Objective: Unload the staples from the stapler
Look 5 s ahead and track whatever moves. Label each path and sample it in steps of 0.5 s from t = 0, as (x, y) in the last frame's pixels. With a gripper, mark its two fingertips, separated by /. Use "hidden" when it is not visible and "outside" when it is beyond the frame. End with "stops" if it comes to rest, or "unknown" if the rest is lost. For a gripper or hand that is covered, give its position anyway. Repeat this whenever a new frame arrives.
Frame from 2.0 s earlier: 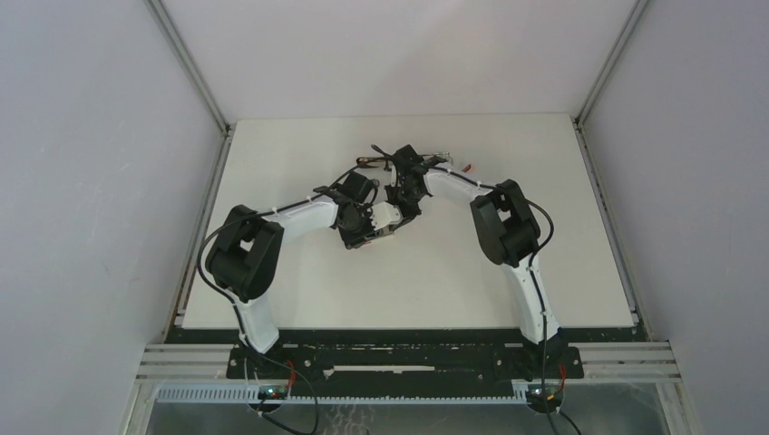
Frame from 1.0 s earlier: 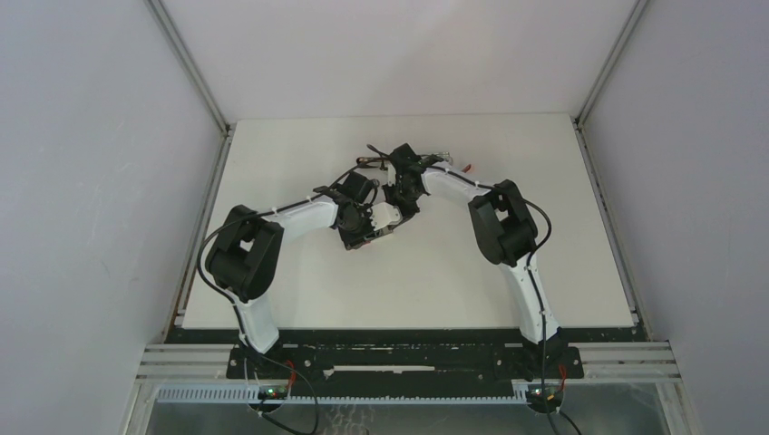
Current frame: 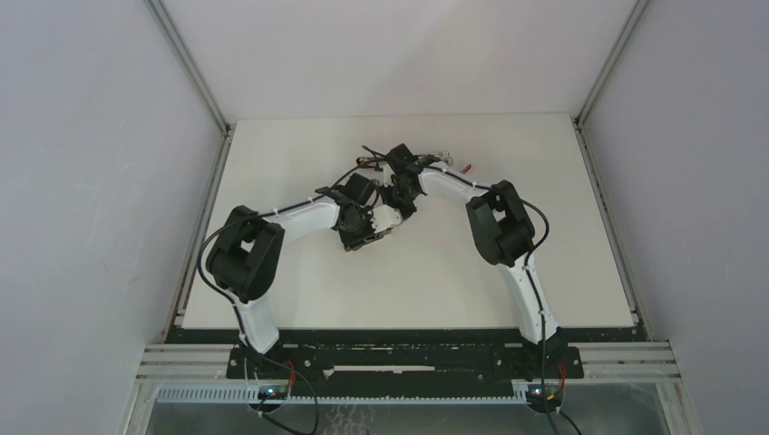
robot's left gripper: (354, 237)/(358, 249) (352, 230)/(360, 253) (331, 214)/(351, 234) (338, 250)/(355, 257) (342, 254)/(359, 259) stops

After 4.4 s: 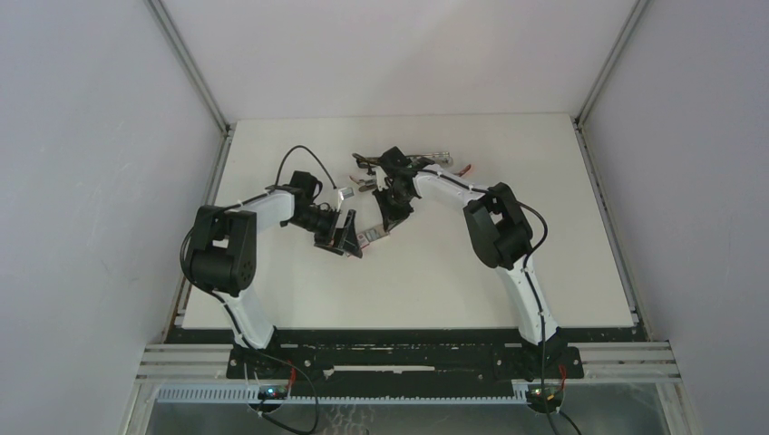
robot's right gripper: (386, 230)/(387, 229) (387, 226)/(388, 226) (385, 229)/(386, 229) (384, 231)/(385, 230) (381, 235)/(385, 233) (376, 236)/(383, 234) (378, 235)/(386, 233) (383, 225)/(392, 223) (383, 232)/(392, 231) (373, 242)/(382, 241) (368, 249)/(376, 247)

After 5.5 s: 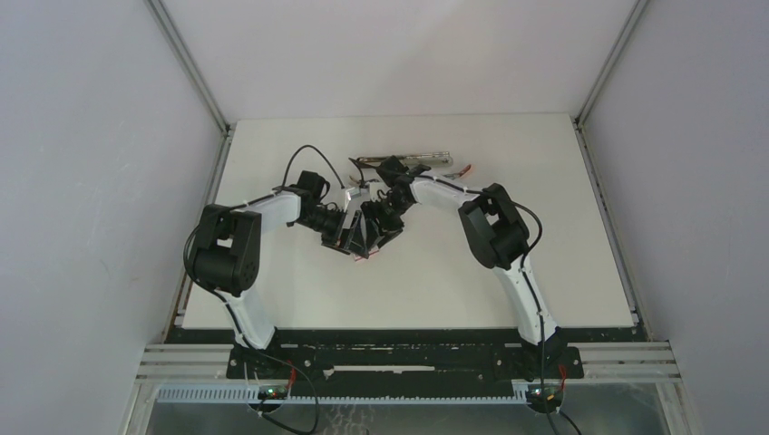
small red and white staple box: (365, 251) (369, 248) (377, 250) (377, 251) (377, 251) (382, 243) (410, 213) stops
robot's left gripper: (352, 253)/(369, 256) (357, 244)/(375, 248) (352, 232)/(370, 236) (293, 218)/(313, 221) (279, 217)/(301, 221) (279, 217)/(301, 221) (280, 217)/(302, 222) (279, 217)/(301, 221) (279, 217)/(302, 221) (266, 211)/(292, 217) (243, 216)/(278, 222)
robot's right gripper: (369, 248)/(378, 246) (397, 231)/(413, 222) (400, 240)/(416, 219) (371, 260)/(384, 236) (377, 260)/(388, 243) (381, 250)/(390, 241) (409, 216)/(421, 213) (403, 218)/(421, 215) (400, 219)/(419, 216) (424, 200)/(458, 191) (524, 195)/(564, 193)

